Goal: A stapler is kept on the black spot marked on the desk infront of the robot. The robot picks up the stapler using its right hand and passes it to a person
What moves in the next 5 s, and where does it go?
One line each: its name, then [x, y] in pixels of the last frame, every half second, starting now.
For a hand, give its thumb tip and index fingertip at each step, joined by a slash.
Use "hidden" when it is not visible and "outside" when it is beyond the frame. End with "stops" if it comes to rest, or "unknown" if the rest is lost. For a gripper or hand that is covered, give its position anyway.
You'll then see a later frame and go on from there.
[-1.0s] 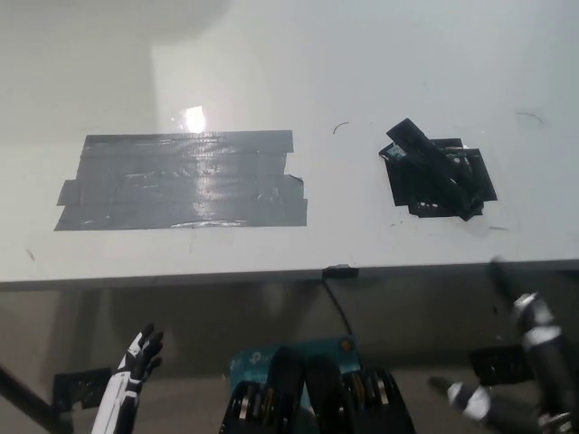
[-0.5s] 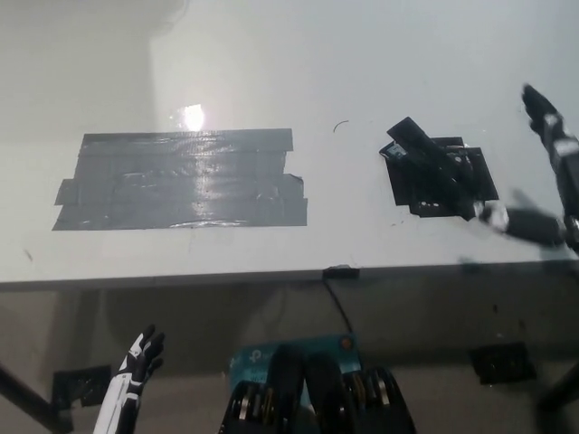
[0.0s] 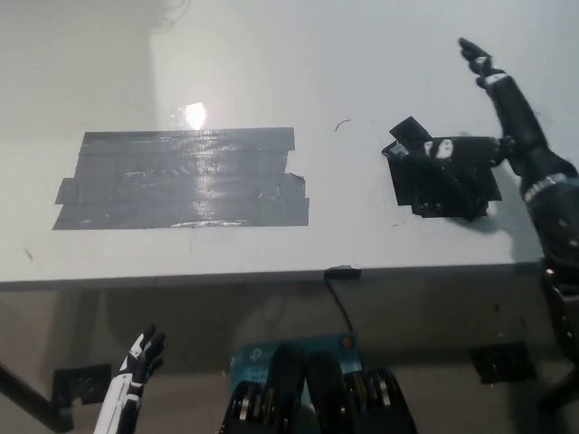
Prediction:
black stapler: [432, 169] [432, 169] [432, 169] [432, 169] [432, 169] [432, 169] [432, 169] [432, 169] [428, 170] [440, 167] [442, 132]
left robot hand: [149, 344]/[152, 326] [150, 344]/[154, 326] [151, 344]/[155, 326] [151, 344]/[155, 326] [151, 344]/[155, 325] [151, 344]/[155, 325] [151, 343]/[155, 325] [151, 342]/[155, 324] [155, 339]/[158, 321] [156, 338]/[161, 320] [157, 335]/[162, 317]
right robot hand: [410, 151]/[460, 40] [391, 171]/[422, 79] [393, 153]/[423, 59] [385, 165]/[413, 76] [384, 153]/[408, 66] [385, 160]/[408, 73] [394, 181]/[423, 108] [398, 175]/[413, 122] [396, 175]/[417, 124] [411, 163]/[437, 122] [415, 115]/[445, 89]
human hand: outside outside outside outside outside outside outside outside outside [379, 6]/[363, 45] [409, 17]/[382, 80]

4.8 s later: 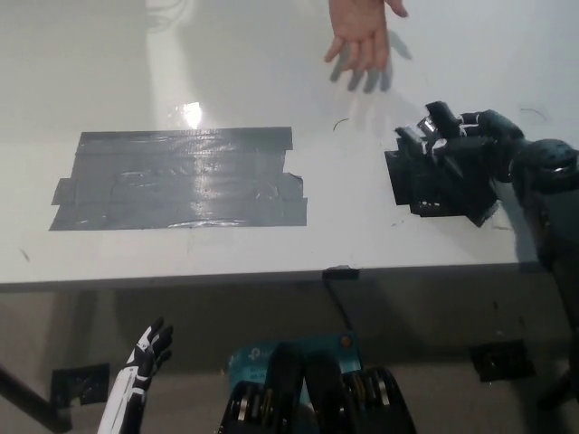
black stapler: [450, 164] [430, 85] [360, 34] [334, 46] [313, 55] [309, 46] [284, 4] hidden hidden hidden hidden
left robot hand: [157, 336]/[162, 318] [157, 333]/[162, 315] [158, 331]/[163, 313] [160, 330]/[165, 312] [161, 328]/[166, 310] [160, 323]/[166, 305] [162, 321]/[167, 303] [162, 322]/[167, 304] [164, 307]/[170, 289] [166, 294]/[173, 275] [170, 287]/[172, 267]
right robot hand: [426, 149]/[450, 118] [399, 64]/[438, 46] [332, 4]/[366, 0] [299, 28]/[334, 2] [272, 48]/[305, 3] [272, 42]/[295, 0] [299, 39]/[346, 0] [310, 21]/[371, 0] [380, 165]/[438, 95] [433, 291]/[489, 185] [425, 335]/[479, 241]
human hand: [405, 15]/[381, 70] [414, 19]/[384, 96] [389, 24]/[361, 105] [349, 12]/[328, 86] [317, 3]/[301, 70] [321, 8]/[293, 53] outside outside outside outside outside

